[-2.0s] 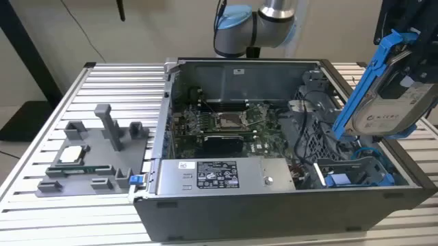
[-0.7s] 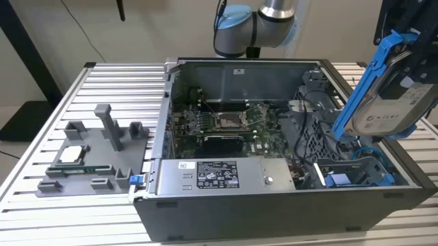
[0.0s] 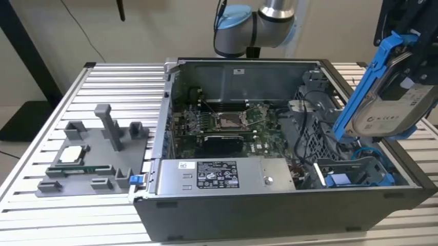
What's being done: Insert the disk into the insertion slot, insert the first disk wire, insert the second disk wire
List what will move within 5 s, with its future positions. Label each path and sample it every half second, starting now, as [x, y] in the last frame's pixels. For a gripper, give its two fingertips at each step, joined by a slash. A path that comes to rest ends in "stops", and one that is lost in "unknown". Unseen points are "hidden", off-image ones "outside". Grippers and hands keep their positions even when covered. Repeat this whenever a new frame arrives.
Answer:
hard disk in blue caddy: [397, 94] [397, 94] [395, 97] [393, 101] [391, 105] [390, 108] [387, 112] [385, 116] [384, 117] [383, 119] [380, 122]
gripper: [389, 93]/[389, 93] [389, 94]/[389, 94] [388, 95]/[388, 95] [385, 99]/[385, 99] [383, 103]/[383, 103] [383, 107]/[383, 107] [381, 112]/[381, 112] [378, 117]/[378, 117] [378, 117]/[378, 117] [377, 119]/[377, 119] [375, 122]/[375, 122]

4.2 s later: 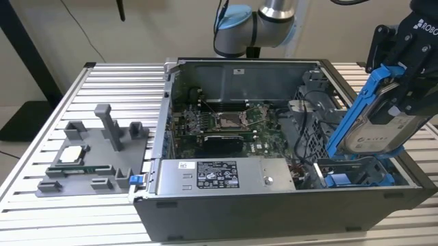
hard disk in blue caddy: [384, 118] [382, 121] [379, 124] [377, 127] [375, 129] [374, 131] [371, 136] [369, 139] stops
gripper: [378, 117]/[378, 117] [376, 120]/[376, 120] [374, 123]/[374, 123] [371, 127]/[371, 127] [369, 130]/[369, 130] [368, 132]/[368, 132] [365, 136]/[365, 136] [363, 140]/[363, 140] stops

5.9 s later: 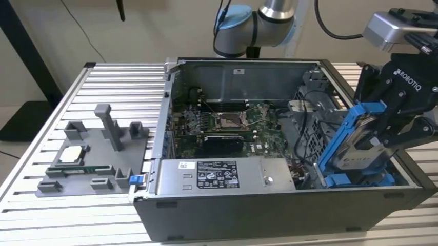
hard disk in blue caddy: [368, 143] [365, 147] [362, 151] [361, 153] [355, 163] [350, 173] stops
gripper: [362, 143]/[362, 143] [359, 147]/[359, 147] [357, 151]/[357, 151] [355, 153]/[355, 153] [347, 127]/[376, 172] [351, 122]/[381, 167] [355, 116]/[386, 161] [356, 113]/[389, 158] [357, 113]/[389, 158] [358, 113]/[391, 158] [361, 110]/[393, 155]

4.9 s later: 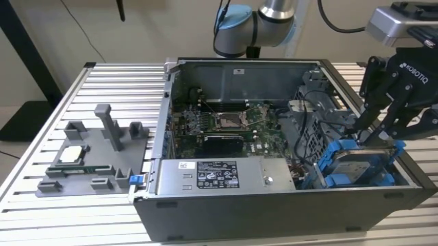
hard disk in blue caddy: [350, 173] [350, 173] [350, 173] [350, 173] [349, 174] [348, 175] [347, 177] [345, 180] [344, 182] [342, 185] [342, 186]
gripper: [360, 111]/[393, 156] [361, 110]/[393, 155] [360, 113]/[392, 158] [369, 143]/[369, 143] [365, 145]/[365, 145] [362, 149]/[362, 149] [359, 153]/[359, 153] [356, 157]/[356, 157] [353, 160]/[353, 160] [351, 164]/[351, 164] [349, 165]/[349, 165]

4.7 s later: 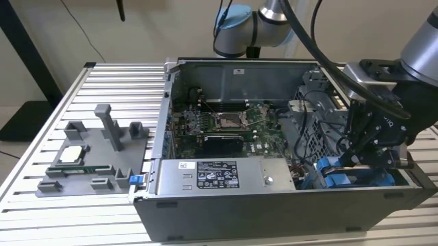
gripper: [350, 165]/[350, 165] [349, 166]/[349, 166] [348, 166]/[348, 166] [347, 168]/[347, 168] [346, 169]/[346, 169] [345, 170]/[345, 170] [345, 167]/[345, 167] [344, 168]/[344, 168] [345, 165]/[345, 165] [350, 159]/[350, 159] [352, 155]/[352, 155]

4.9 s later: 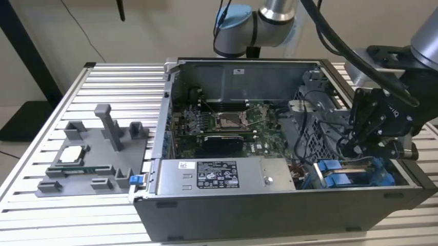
gripper: [352, 155]/[352, 155] [354, 152]/[354, 152] [358, 147]/[358, 147] [360, 144]/[360, 144] [362, 140]/[362, 140] [362, 135]/[362, 135] [363, 131]/[363, 131] [358, 104]/[378, 148] [355, 104]/[375, 148] [351, 105]/[371, 147] [351, 105]/[372, 147]

